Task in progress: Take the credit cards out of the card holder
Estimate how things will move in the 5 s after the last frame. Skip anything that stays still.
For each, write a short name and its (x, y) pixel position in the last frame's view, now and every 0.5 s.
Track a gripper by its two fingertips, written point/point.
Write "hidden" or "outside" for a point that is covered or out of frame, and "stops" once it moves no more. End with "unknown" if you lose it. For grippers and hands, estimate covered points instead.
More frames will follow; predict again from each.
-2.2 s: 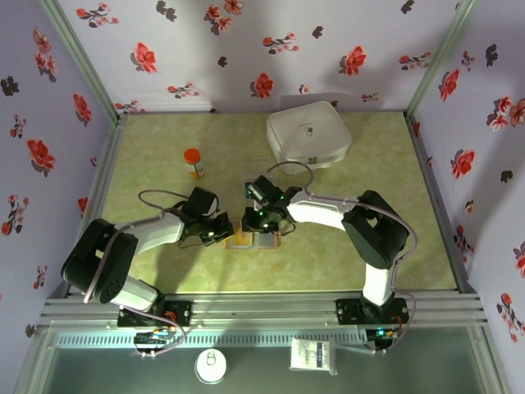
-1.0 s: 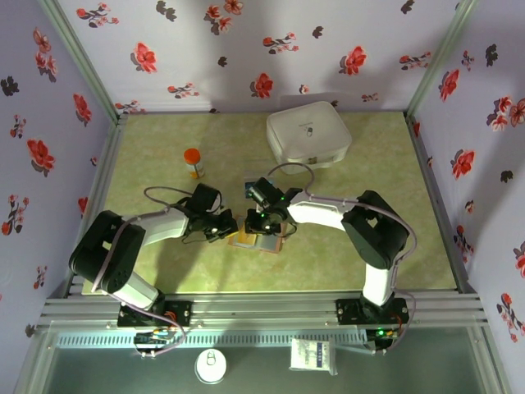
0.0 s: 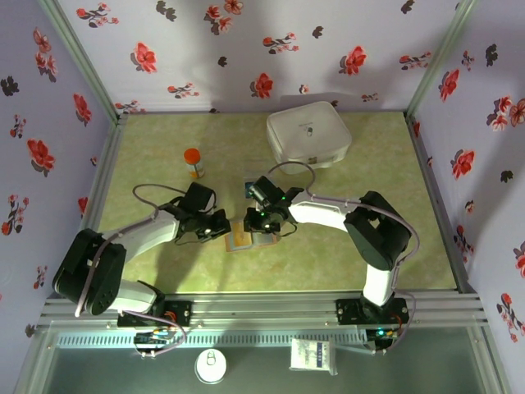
first yellow credit card: (242, 233) (242, 233) (244, 232) (246, 232) (245, 232) (244, 232) (244, 232) (246, 232) (250, 230) (255, 229) (259, 217)
robot's right gripper: (245, 230)/(250, 230) (243, 232)/(248, 232) (243, 233)/(248, 233) (245, 231)/(250, 232) (249, 229)/(254, 230) (249, 228)/(254, 228) (246, 229)/(251, 230) (246, 230)/(251, 231) (246, 230)/(248, 231) (254, 225)/(255, 226) (264, 220)/(264, 220)

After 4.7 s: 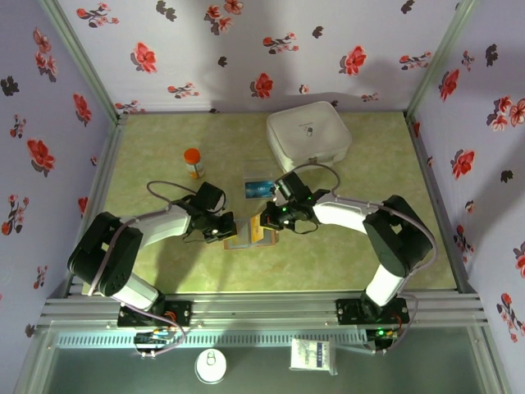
first yellow credit card: (257, 228) (261, 210) (266, 192) (264, 184) (261, 176) stops
robot's left gripper: (237, 229)/(237, 229) (234, 225)/(234, 225) (227, 217)/(227, 217) (216, 213)/(216, 213) (209, 214)/(209, 214) (209, 217)/(209, 217) (209, 217)/(210, 217) (211, 217)/(211, 216) (212, 218)/(212, 218) (215, 214)/(216, 214) (220, 222)/(221, 221)
robot's right gripper: (259, 225)/(260, 225) (265, 212)/(265, 212) (265, 189)/(266, 189) (265, 174)/(265, 173) (259, 171)/(259, 171) (257, 177)/(257, 176) (256, 177)/(256, 173) (255, 163)/(256, 159) (257, 171)/(258, 167) (255, 161)/(258, 156) (250, 183)/(255, 181)

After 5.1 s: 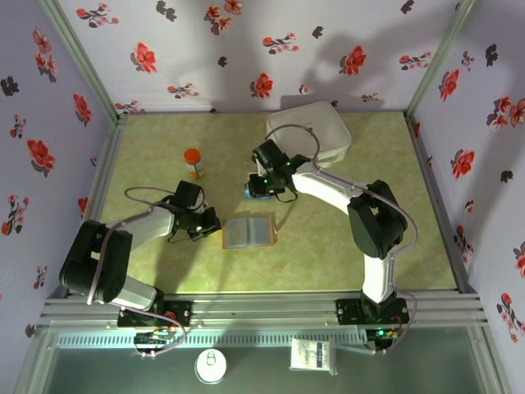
robot's left gripper: (221, 224)/(222, 224) (226, 229)/(227, 228) (225, 231)/(225, 231) (225, 231)/(226, 231) (225, 231)/(225, 231) (231, 223)/(235, 220) (237, 227)/(240, 224) (240, 224)/(241, 223) (252, 217)/(253, 216) (262, 223)/(266, 221) (261, 218)/(267, 215)
robot's right gripper: (250, 191)/(254, 191) (238, 219)/(245, 219) (235, 229)/(241, 229) (240, 232)/(245, 232) (243, 232)/(248, 232) (244, 233)/(249, 233) (244, 233)/(249, 233) (245, 233)/(251, 233) (261, 216)/(267, 216) (270, 219)/(276, 219) (269, 218)/(275, 219)

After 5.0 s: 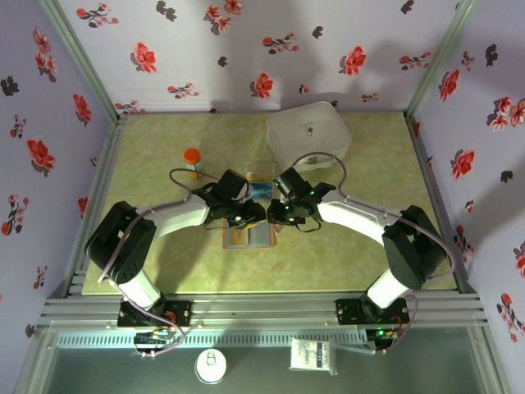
robot's left gripper: (261, 218)/(267, 215) (242, 222)/(246, 220) (232, 225)/(233, 225) (232, 226)/(233, 226) (233, 226)/(233, 226) (233, 226)/(233, 226) (231, 228)/(231, 228) (237, 225)/(237, 225) stops
robot's right gripper: (269, 218)/(275, 219) (257, 217)/(263, 218) (241, 225)/(247, 226) (238, 226)/(244, 227) (238, 228)/(244, 228) (244, 230)/(250, 230) (244, 225)/(250, 226) (246, 227)/(252, 227) (246, 230)/(252, 230) (246, 230)/(250, 231) (246, 229)/(247, 229)

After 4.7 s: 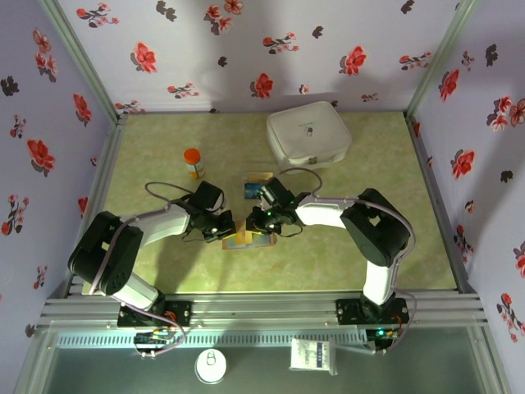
second yellow credit card: (244, 232) (250, 230) (256, 223) (260, 204) (261, 184) (261, 177) (260, 175) (260, 176) (259, 176) (259, 176) hidden
robot's left gripper: (237, 228)/(237, 228) (236, 228)/(237, 228) (236, 228)/(236, 228) (232, 223)/(232, 223) (228, 224)/(229, 224) stops
robot's right gripper: (245, 229)/(249, 230) (247, 227)/(248, 227) (258, 223)/(258, 223) (263, 202)/(263, 201) (260, 177)/(260, 176) (258, 168)/(258, 167) (258, 173)/(258, 170) (262, 174)/(263, 170) (262, 179)/(266, 176) (251, 200)/(254, 200) (238, 215)/(244, 216)

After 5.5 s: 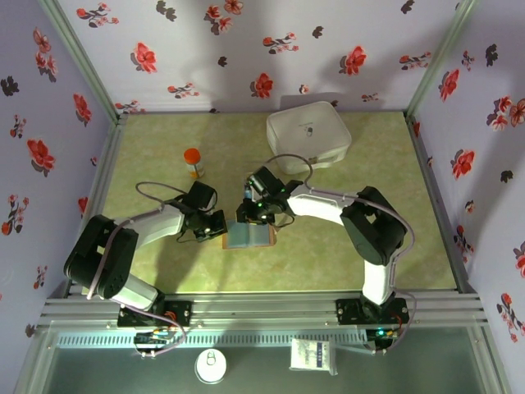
robot's left gripper: (226, 227)/(227, 227) (226, 227)/(226, 226) (226, 227)/(226, 227) (226, 227)/(226, 227) (225, 223)/(225, 223) (235, 219)/(238, 217) (237, 223)/(243, 219) (242, 223)/(245, 221) (245, 220)/(248, 218) (261, 217)/(264, 216) (270, 212)/(277, 208)
robot's right gripper: (237, 221)/(243, 221) (234, 229)/(240, 230) (237, 231)/(243, 231) (241, 232)/(247, 232) (245, 232)/(250, 232) (247, 232)/(251, 232) (248, 231)/(252, 232) (249, 231)/(252, 232) (256, 216)/(261, 217) (274, 215)/(279, 216) (279, 217)/(286, 219)

